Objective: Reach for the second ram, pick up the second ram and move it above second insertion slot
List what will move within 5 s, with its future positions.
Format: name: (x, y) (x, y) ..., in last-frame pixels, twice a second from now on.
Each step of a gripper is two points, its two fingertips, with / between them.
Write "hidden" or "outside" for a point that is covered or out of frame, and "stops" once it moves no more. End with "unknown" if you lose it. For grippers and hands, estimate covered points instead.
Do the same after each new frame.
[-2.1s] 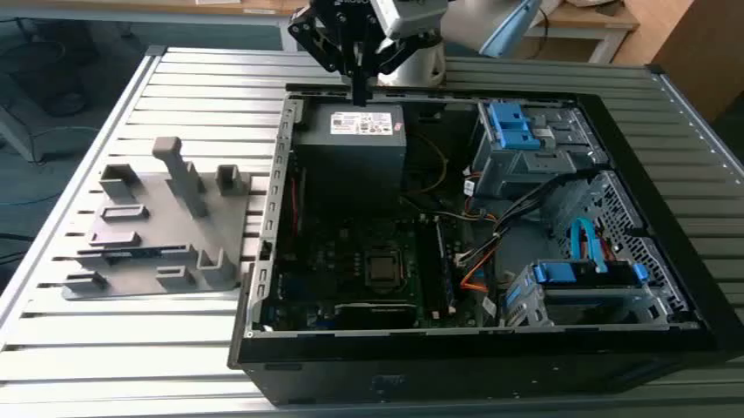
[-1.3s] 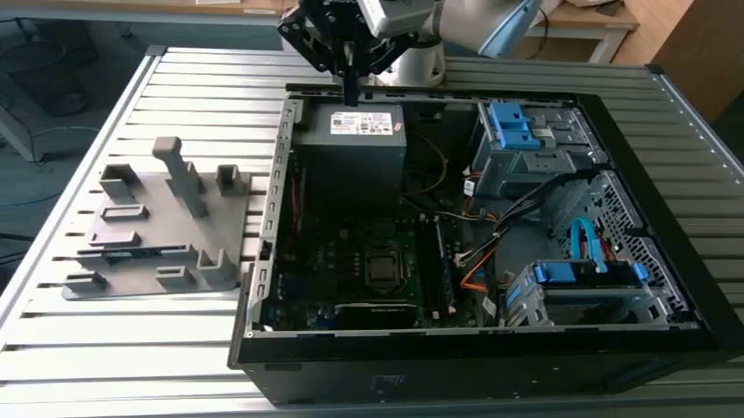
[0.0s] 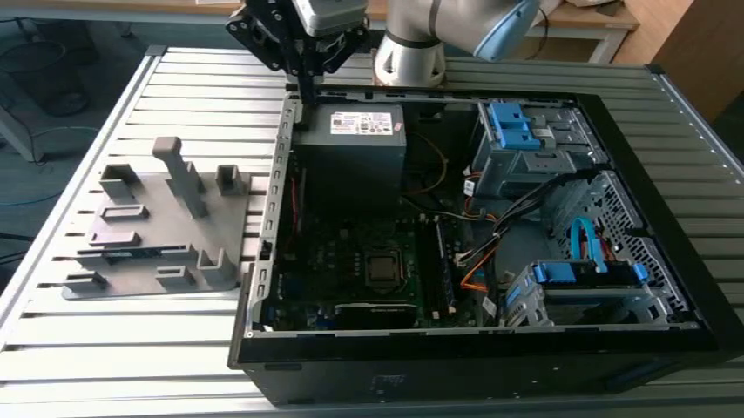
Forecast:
gripper: (310, 99)/(310, 99) (299, 99)/(299, 99) (291, 99)/(291, 99) (284, 99)/(284, 99) (278, 99)/(277, 99) (272, 99)/(271, 99) (263, 99)/(263, 99) (248, 98)/(248, 98) (236, 98)/(236, 98) (226, 98)/(226, 98) (217, 98)/(217, 98)

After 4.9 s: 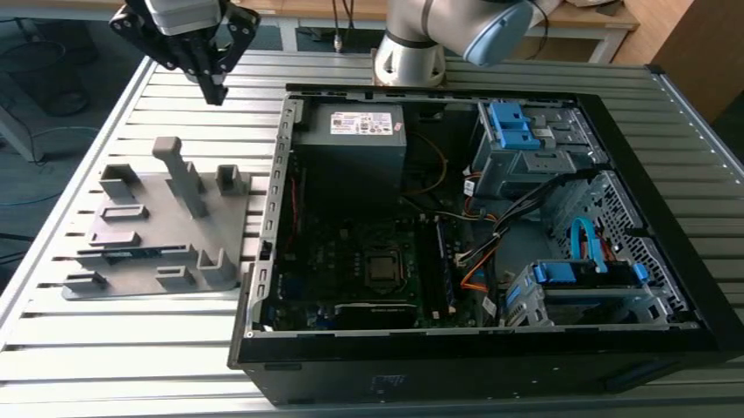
gripper: (219, 98)/(219, 98) (208, 98)/(207, 98) (194, 101)/(194, 101) (182, 105)/(182, 105) (168, 111)/(168, 111) (157, 114)/(157, 114) (150, 117)/(149, 117) (144, 118)/(144, 118) (141, 120)/(141, 120) (138, 122)/(138, 122) (136, 123)/(136, 123)

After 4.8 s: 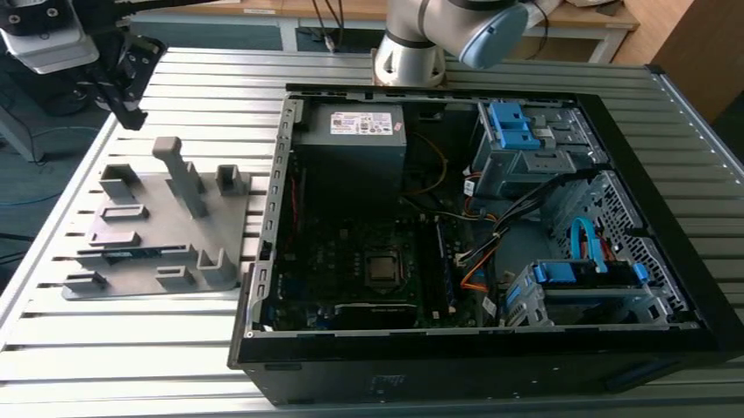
gripper: (137, 123)/(137, 123) (134, 124)/(134, 124) (129, 125)/(129, 125) (124, 126)/(124, 126) (119, 127)/(119, 127) (114, 128)/(114, 128) (108, 130)/(108, 130) (102, 133)/(102, 133) (100, 139)/(100, 139) (101, 148)/(101, 148) (101, 157)/(101, 157)

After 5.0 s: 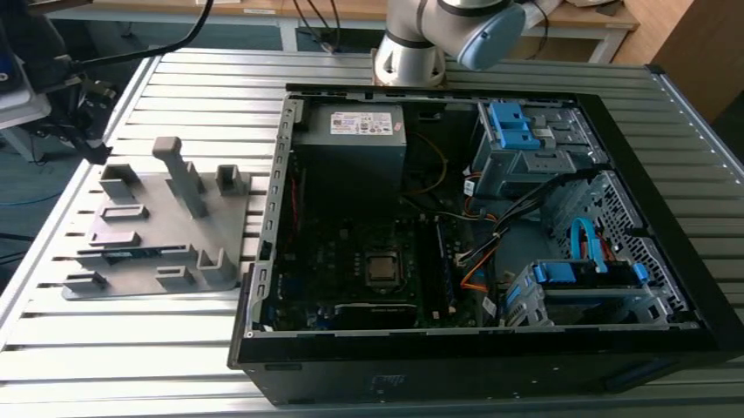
gripper: (101, 157)/(101, 157) (101, 161)/(101, 161) (101, 163)/(101, 163) (101, 165)/(101, 165) (100, 167)/(100, 167) (99, 169)/(99, 169) (99, 170)/(98, 170) (97, 172)/(97, 172) (96, 174)/(96, 174) (95, 176)/(95, 176) (95, 180)/(95, 180)

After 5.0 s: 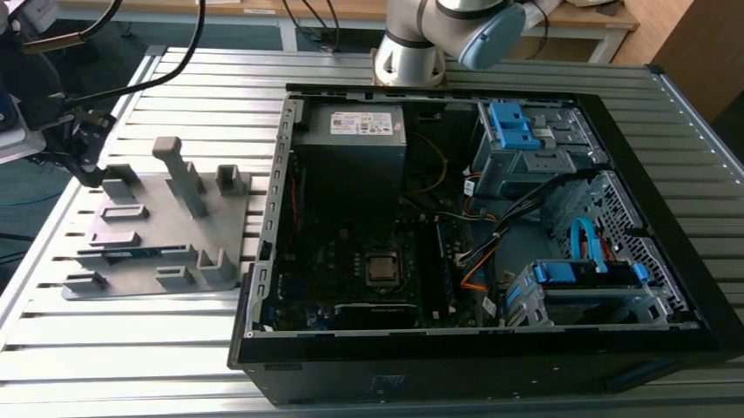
gripper: (95, 180)/(95, 180) (96, 183)/(96, 183) (96, 186)/(96, 186) (96, 189)/(96, 189) (97, 192)/(97, 192) (99, 197)/(99, 197) (101, 204)/(101, 204) (103, 210)/(103, 210) (106, 215)/(106, 215) (112, 219)/(111, 219) (123, 224)/(122, 224)

